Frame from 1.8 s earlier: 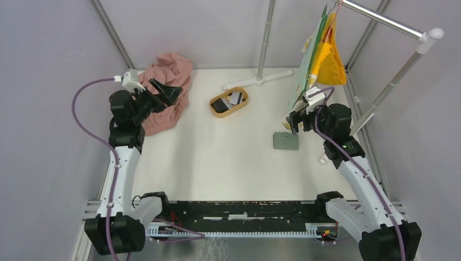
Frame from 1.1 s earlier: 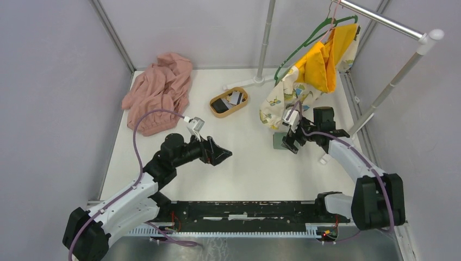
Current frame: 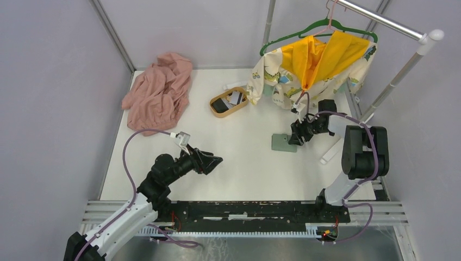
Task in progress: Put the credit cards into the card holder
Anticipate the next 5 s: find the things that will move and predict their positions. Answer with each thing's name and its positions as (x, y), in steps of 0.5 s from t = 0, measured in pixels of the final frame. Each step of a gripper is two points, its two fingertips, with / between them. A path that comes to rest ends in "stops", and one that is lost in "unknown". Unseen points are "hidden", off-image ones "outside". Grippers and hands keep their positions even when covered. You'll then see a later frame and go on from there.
green card holder: (285, 143) (259, 178) (259, 178) (259, 178) (260, 177) (259, 177) (259, 176) (259, 174) (259, 173) (260, 174) (260, 177)
yellow and patterned garment on hanger: (313, 68) (314, 70) (311, 71) (313, 72) (314, 73) stops
robot's left gripper: (213, 154)/(221, 157) (217, 158)/(224, 160) (229, 173)/(234, 174) (241, 179)/(247, 178) (248, 176)/(248, 176) (249, 172)/(249, 172) (250, 174)/(250, 174) stops
robot's right gripper: (288, 142)/(294, 136) (267, 174)/(266, 163) (270, 179)/(264, 164) (270, 175)/(265, 162) (270, 176)/(265, 165) (264, 177)/(260, 169) (262, 179)/(258, 171) (260, 177)/(258, 172) (259, 171)/(258, 168) (261, 162)/(261, 162) (260, 177)/(257, 168)

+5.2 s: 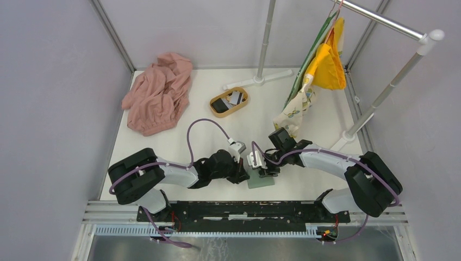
green card holder: (260, 177) (261, 175) (262, 174) (262, 160) (259, 159) (262, 157) (264, 154) (265, 154) (266, 155) (266, 155) (261, 158)
robot's left gripper: (249, 177)/(249, 177) (250, 176)/(250, 176) (251, 175)/(251, 175) (243, 159)/(250, 163) (235, 158)/(243, 162) (236, 163)/(243, 166) (239, 162)/(245, 165) (260, 149)/(263, 150) (271, 150)/(273, 151) (260, 146)/(264, 147) (237, 160)/(246, 162)
robot's right gripper: (260, 176)/(257, 168) (258, 169)/(258, 169) (261, 156)/(261, 156) (266, 145)/(266, 145) (266, 145)/(266, 145) (279, 141)/(279, 141) (286, 144)/(287, 140) (283, 138)/(288, 129) (274, 148)/(275, 142) (278, 153)/(278, 151) (271, 158)/(271, 156)

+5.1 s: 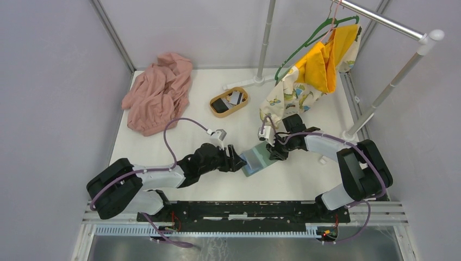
green card holder: (259, 159) (259, 159) (259, 158) (257, 159) (256, 159) (256, 159) (254, 160) (252, 161) stops
robot's left gripper: (236, 161)/(246, 162) (236, 163)/(247, 163) (238, 162)/(247, 161) (239, 158)/(247, 157) (238, 161)/(248, 160) (240, 159)/(250, 158) (247, 156)/(256, 155) (255, 155)/(262, 154) (249, 153)/(257, 152) (241, 156)/(246, 156) (243, 161)/(243, 161)
robot's right gripper: (269, 158)/(270, 156) (269, 159)/(269, 156) (268, 160)/(268, 157) (267, 160)/(267, 158) (267, 160)/(267, 158) (267, 160)/(267, 158) (265, 163)/(265, 161) (265, 164)/(266, 159) (265, 160)/(267, 154) (262, 160)/(264, 156) (260, 160)/(262, 158)

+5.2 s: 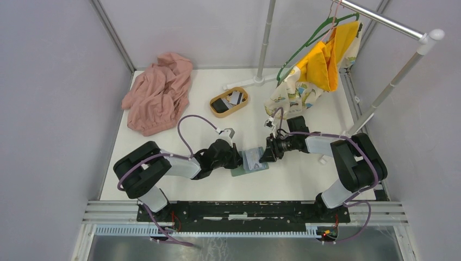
oval wooden tray of cards: (229, 102) (229, 102) (229, 102) (229, 102) (229, 102) (229, 102) (229, 102) (229, 102) (229, 102) (229, 106) (230, 113)
robot's left gripper: (244, 161)/(244, 161) (246, 161)/(246, 161) (248, 162)/(248, 162) (249, 163)/(249, 163) (246, 164)/(247, 164) (235, 161)/(236, 161) (240, 164)/(241, 164) (229, 144)/(238, 145) (225, 95)/(228, 95) (235, 105)/(237, 105) (235, 115)/(236, 115)
robot's right gripper: (259, 161)/(261, 158) (257, 161)/(258, 158) (253, 166)/(254, 163) (251, 170)/(250, 165) (252, 169)/(253, 164) (253, 166)/(254, 163) (255, 164)/(255, 162) (262, 150)/(264, 135) (266, 152)/(267, 137) stops

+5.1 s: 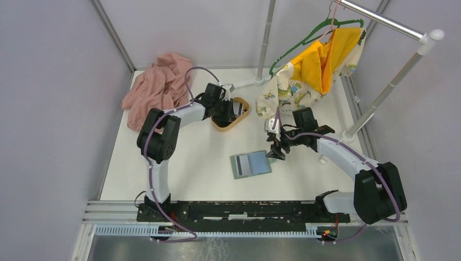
oval wooden tray of cards: (230, 115) (228, 129) (228, 131) (228, 131) (228, 131) (228, 131) (228, 131) (229, 130) stops
robot's left gripper: (234, 120)/(236, 121) (228, 135)/(232, 136) (227, 128)/(234, 127) (223, 130)/(234, 126) (225, 129)/(235, 125) (228, 128)/(236, 124) (232, 126)/(236, 124) (233, 127)/(239, 123) (237, 123)/(237, 123) (234, 123)/(234, 123) (232, 124)/(232, 124)

